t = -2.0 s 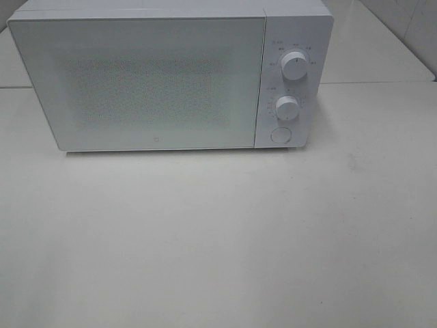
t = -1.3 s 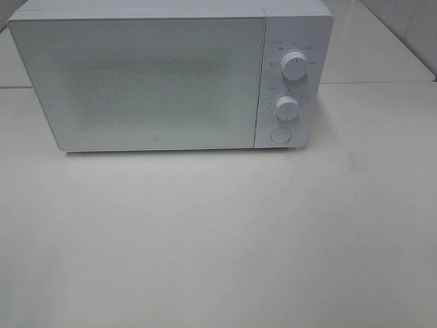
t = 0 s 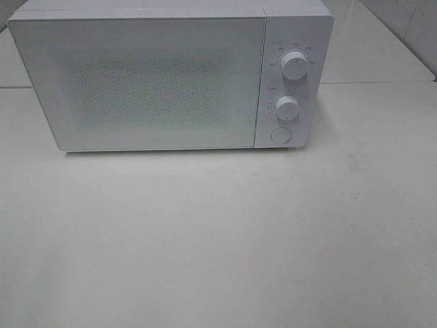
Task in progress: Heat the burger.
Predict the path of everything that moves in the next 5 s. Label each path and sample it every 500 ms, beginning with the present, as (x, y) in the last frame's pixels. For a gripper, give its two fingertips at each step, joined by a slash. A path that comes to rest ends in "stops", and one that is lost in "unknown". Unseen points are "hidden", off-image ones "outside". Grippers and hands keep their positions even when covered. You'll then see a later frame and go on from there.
black robot gripper: outside outside outside outside outside outside (341, 140)/(410, 140) (293, 144)/(362, 144) (305, 136)/(341, 167) (324, 145)/(325, 161) (321, 145)/(321, 152)

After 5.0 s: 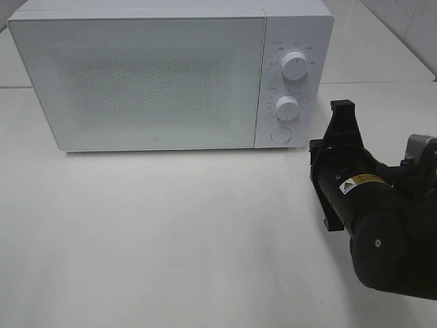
white microwave door: (145, 84) (145, 84) (145, 84) (145, 84) (145, 84) (145, 84) (132, 112) (92, 148) (61, 166) stops
black robot gripper: (321, 145)/(321, 152) (304, 143)/(304, 148) (292, 135)/(292, 139) (284, 133)/(284, 137) (283, 135)/(283, 139) (281, 133)/(281, 137) (278, 132)/(278, 136) (279, 132)/(279, 136) (282, 131)/(282, 136) (276, 134)/(280, 143) (258, 145)/(271, 157)

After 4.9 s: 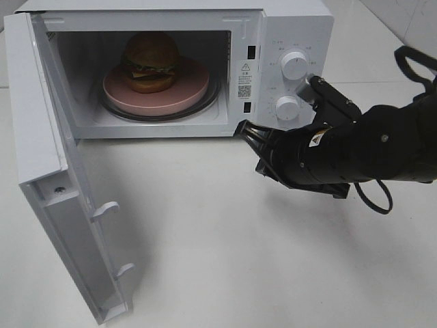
black robot gripper: (258, 138)/(270, 152) (258, 174)/(277, 176) (290, 174)/(290, 147) (276, 137)/(271, 105) (259, 137)/(251, 99) (234, 140)/(227, 101) (209, 133)/(206, 95) (193, 131)/(190, 92) (181, 124)/(178, 90) (174, 120)/(173, 90) (170, 115)/(169, 92)

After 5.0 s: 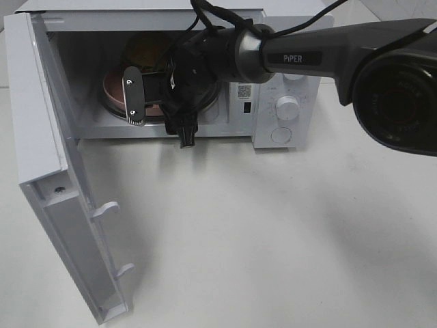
pink plate: (156, 85) (158, 87) (160, 88) (156, 89) (155, 93) (165, 106) (191, 119) (222, 132) (258, 147) (319, 170) (367, 194)
burger: (150, 62) (154, 63) (156, 64) (152, 66) (153, 65) (160, 77) (183, 86) (210, 95) (243, 105) (302, 124) (350, 149)
black robot gripper: (170, 115)/(169, 92) (167, 111)/(166, 102) (169, 113)/(168, 105) (165, 115)/(164, 107) (170, 120)/(170, 112) (187, 136)/(187, 128) (220, 155)/(218, 145) (255, 173)/(252, 162) (294, 196)/(290, 183) (347, 234)/(341, 220) (389, 264)/(383, 247)

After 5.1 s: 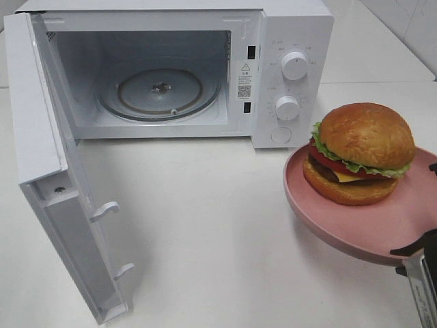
pink plate: (376, 200) (425, 172) (434, 171) (436, 191) hidden (436, 229) (436, 234) stops
burger: (359, 154) (418, 131) (436, 147) hidden hidden hidden hidden hidden hidden hidden hidden
black robot gripper: (397, 269)/(391, 252) (436, 224)/(436, 212) (436, 205)/(436, 195) (423, 208)/(427, 200) (409, 219)/(415, 212) (399, 231)/(408, 225) (395, 239)/(403, 232) (384, 243)/(404, 229) (383, 243)/(420, 226) (388, 254)/(434, 236) outside

